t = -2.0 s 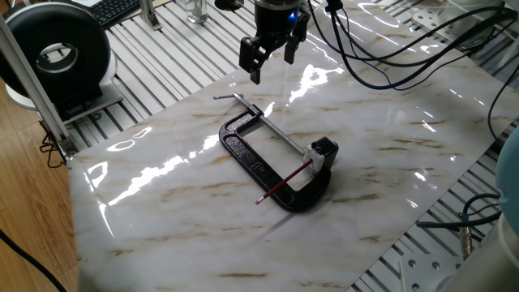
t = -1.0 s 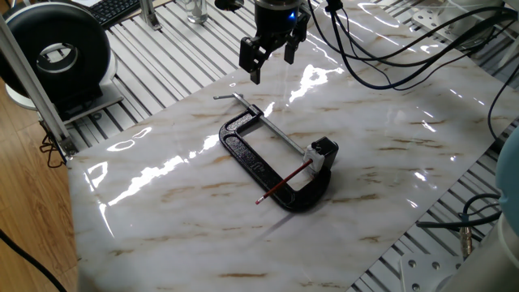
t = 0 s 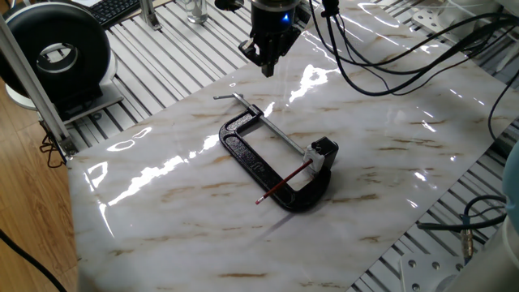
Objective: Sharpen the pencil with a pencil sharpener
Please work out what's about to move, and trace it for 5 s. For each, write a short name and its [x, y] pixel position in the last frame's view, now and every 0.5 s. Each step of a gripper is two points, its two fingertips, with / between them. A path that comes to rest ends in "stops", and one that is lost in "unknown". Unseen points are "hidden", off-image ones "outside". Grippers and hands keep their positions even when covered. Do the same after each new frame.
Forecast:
gripper: [267, 75]/[268, 75] [269, 76]/[269, 76] [275, 82]/[275, 81] [286, 91]/[287, 91] [297, 97]/[297, 97] [304, 96]/[304, 96] [311, 95]/[311, 94] [333, 97]/[333, 96] [340, 114]/[340, 113] [341, 121]/[341, 117] [348, 126]/[345, 114]

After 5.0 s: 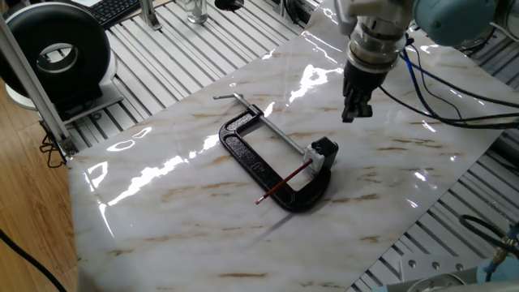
gripper: [348, 126]/[345, 114] [343, 125]/[338, 113] [337, 119]/[336, 118] [350, 112]/[350, 112] [345, 124]/[340, 114] [337, 127]/[329, 114] [335, 126]/[327, 113] [331, 128]/[323, 115] [332, 130]/[322, 116] [335, 133]/[324, 118] [336, 139]/[325, 123]

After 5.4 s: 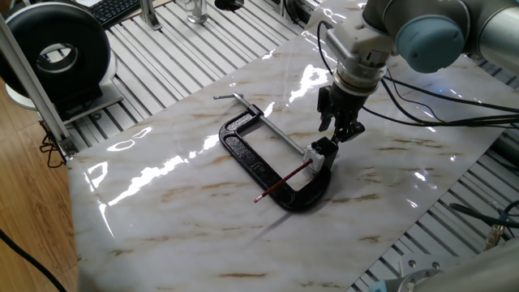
gripper: [332, 144]/[323, 131] [335, 150]/[324, 135] [334, 151]/[322, 136] [333, 151]/[321, 136] [335, 150]/[324, 136] [337, 148]/[326, 135] [338, 148]/[327, 135] [337, 150]/[325, 136] [338, 151]/[326, 135] [342, 152]/[330, 136] [344, 155]/[331, 140]

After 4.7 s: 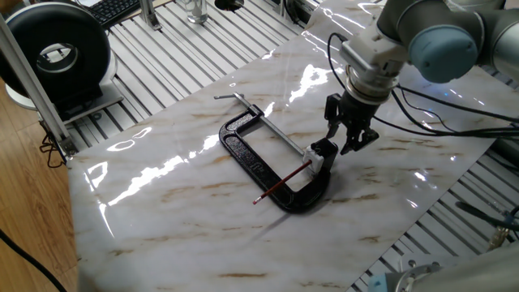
gripper: [344, 153]/[331, 138] [344, 157]/[331, 142] [346, 162]/[333, 146] [348, 167]/[335, 151] [346, 167]/[336, 154] [343, 165]/[336, 155] [339, 161]/[336, 157] [338, 159]/[337, 157] [341, 160]/[341, 159] [344, 160]/[344, 160] [345, 157]/[344, 157]

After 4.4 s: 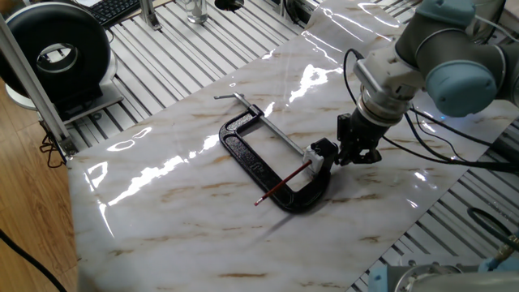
gripper: [343, 161]/[343, 160] [344, 159]/[344, 158] [345, 156]/[345, 156] [344, 157]/[343, 156] [343, 158]/[343, 157] [344, 159]/[343, 158] [345, 159]/[345, 159] [347, 159]/[347, 159] [349, 155]/[348, 154] [348, 151]/[348, 151] [346, 147]/[345, 146]

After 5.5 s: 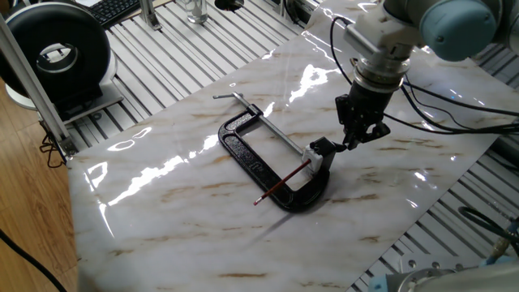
black C-clamp: [273, 157] [273, 157] [272, 157] [272, 157] [271, 157] [270, 156] [269, 155] [269, 155] [268, 155] [266, 152] [264, 149]
black and white pencil sharpener: [320, 155] [320, 155] [319, 155] [319, 155] [318, 155] [317, 153] [316, 153] [315, 152] [314, 152] [312, 149] [308, 146]
red pencil: [282, 182] [282, 182] [281, 182] [281, 182] [280, 181] [278, 179] [278, 179] [278, 180] [278, 179] [275, 176] [272, 173]

